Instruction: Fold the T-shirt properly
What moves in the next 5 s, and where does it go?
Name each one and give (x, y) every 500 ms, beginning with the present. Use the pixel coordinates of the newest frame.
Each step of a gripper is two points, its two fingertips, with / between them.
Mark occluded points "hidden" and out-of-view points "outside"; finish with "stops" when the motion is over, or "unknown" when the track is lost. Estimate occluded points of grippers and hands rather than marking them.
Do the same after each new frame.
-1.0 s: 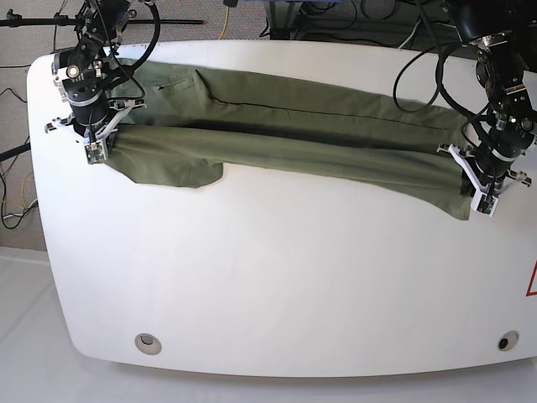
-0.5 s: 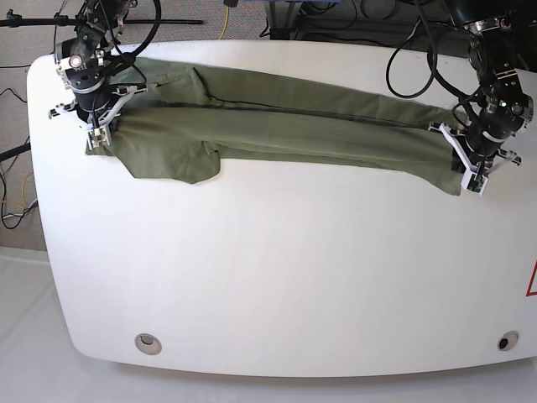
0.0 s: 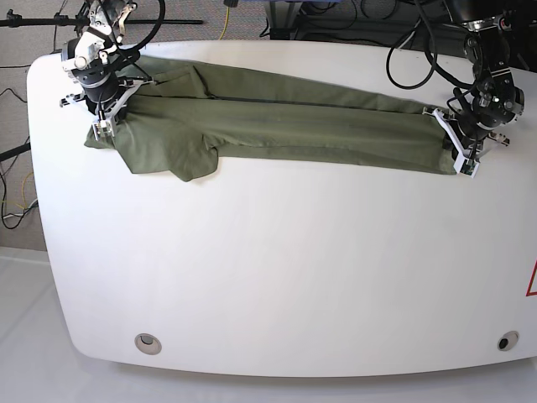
olive green T-shirt: (263, 120) (263, 125) (271, 134) (278, 144) (285, 154) (285, 156) (283, 156) (278, 157) (267, 154) stops
robot's left gripper: (449, 155)/(448, 154) (448, 158)/(447, 158) (466, 176)/(450, 171) (469, 185)/(443, 177) (466, 189)/(441, 183) (463, 198)/(438, 192) (463, 209)/(438, 204) (458, 230)/(433, 224) (482, 253)/(454, 244) (475, 223)/(446, 212) (460, 188)/(450, 184)
robot's right gripper: (118, 117)/(116, 118) (120, 124)/(119, 124) (129, 132)/(106, 135) (147, 158)/(123, 163) (159, 176)/(136, 181) (153, 176)/(129, 180) (142, 171)/(119, 173) (138, 171)/(115, 172) (124, 164)/(100, 165) (121, 171)/(94, 172) (133, 154)/(116, 157)

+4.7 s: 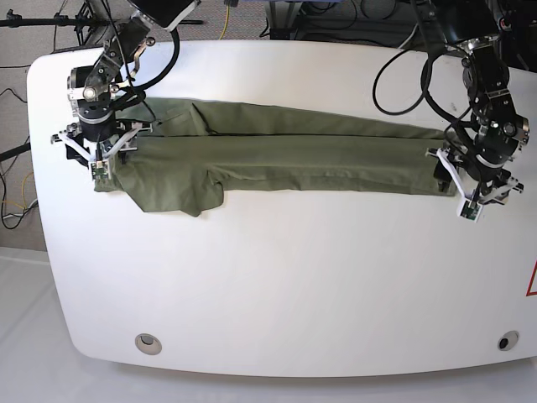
olive green T-shirt: (264, 154) (265, 156) (265, 158) (266, 160) (266, 170) (265, 180) stops
robot's left gripper: (474, 211)/(445, 200) (448, 185)/(448, 185) (434, 174)/(434, 173) (421, 178)/(421, 178) (419, 193)/(419, 193) (427, 201)/(427, 201) (433, 203)/(432, 203) (450, 225)/(449, 225) (475, 237)/(475, 237) (468, 205)/(467, 205) (464, 197)/(463, 197)
robot's right gripper: (122, 165)/(95, 167) (131, 150)/(131, 150) (146, 149)/(146, 149) (151, 161)/(150, 161) (154, 171)/(154, 171) (153, 178)/(152, 178) (152, 175)/(152, 175) (145, 183)/(145, 183) (135, 195)/(134, 195) (135, 190)/(134, 190) (135, 190)/(134, 190)

